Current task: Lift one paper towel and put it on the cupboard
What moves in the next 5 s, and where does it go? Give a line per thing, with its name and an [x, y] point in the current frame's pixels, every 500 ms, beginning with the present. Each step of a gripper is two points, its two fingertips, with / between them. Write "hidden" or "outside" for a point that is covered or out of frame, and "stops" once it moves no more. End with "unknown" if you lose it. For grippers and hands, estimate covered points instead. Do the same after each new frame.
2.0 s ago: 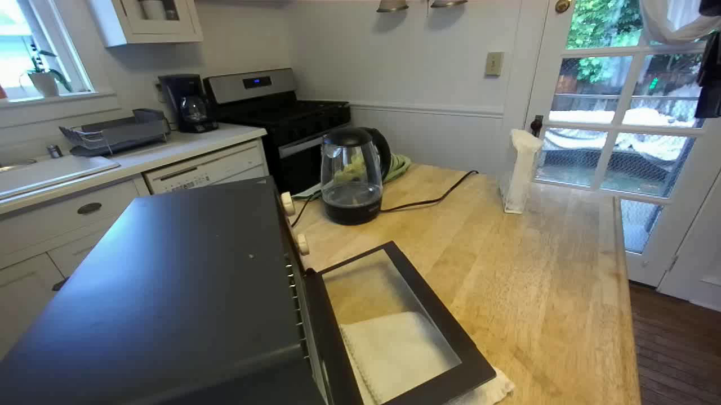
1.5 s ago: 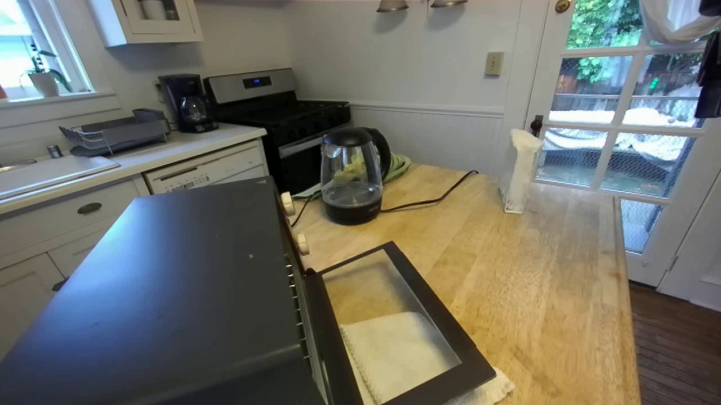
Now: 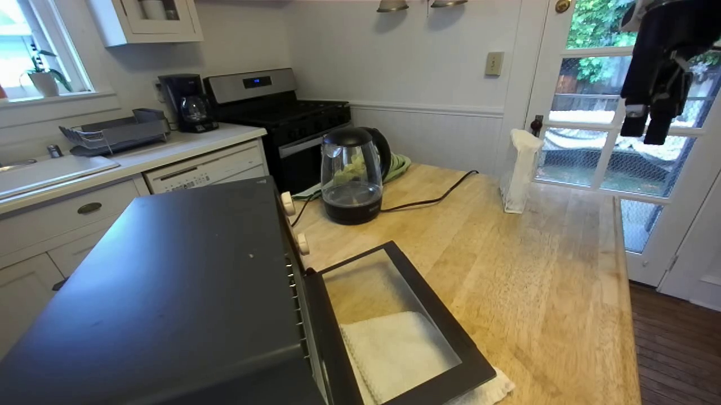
gripper: [655, 145]/[633, 139] [666, 153]/[629, 142] [661, 151]/[622, 139] [634, 144]/[597, 128] [610, 140]/[576, 122] [583, 146]/[556, 130] [564, 145]/[547, 134] [559, 146]/[546, 138] [553, 145]/[545, 140] [550, 146]/[544, 142] [545, 146]/[542, 143]

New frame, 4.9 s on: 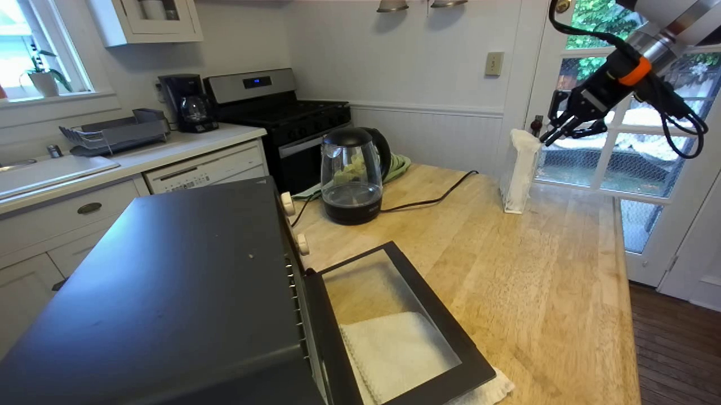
white paper towel: [525, 171] [525, 171] [526, 169] [527, 163] [531, 154] [532, 150] [535, 141] [536, 137] [538, 140] stops
stack of white paper towels: [519, 170] [519, 170] [520, 169] [520, 166] [522, 158] [524, 155] [526, 148] stops
gripper: [546, 146]/[542, 143] [543, 144]/[543, 144] [544, 132]/[543, 132] [544, 120]/[544, 120] [548, 104]/[548, 104] [551, 103]/[550, 103] [556, 91]/[555, 91] [558, 87]/[558, 87] [558, 98]/[557, 98] [557, 115]/[557, 115] [559, 127]/[559, 126]

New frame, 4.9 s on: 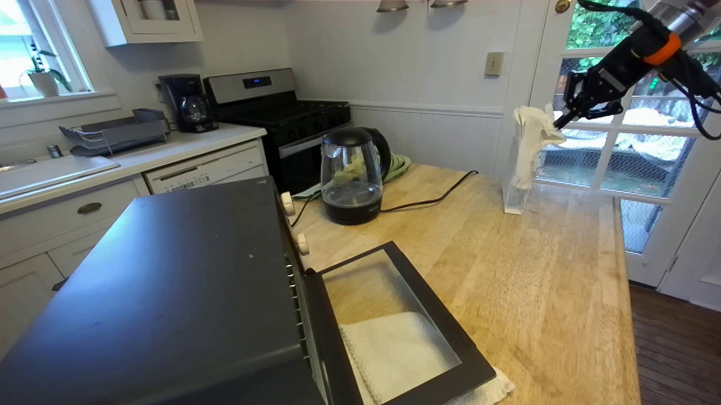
white paper towel: [542, 143] [548, 132] [560, 115] [560, 111] [559, 132] [543, 170] [519, 212] [505, 255] [502, 263] stops
white wire napkin holder: [518, 181] [519, 181] [543, 191] [560, 198] stops
stack of white paper towels: [527, 146] [529, 144] [560, 180] [581, 206] stops
gripper: [558, 128]/[557, 128] [582, 103]/[581, 103] [598, 55]/[598, 55] [584, 68]/[584, 68] [571, 89]/[571, 89] [553, 128]/[553, 128] [527, 168]/[527, 168] [523, 212]/[510, 208] [552, 199]/[519, 186] [606, 156]/[568, 145] [631, 114]/[591, 108]

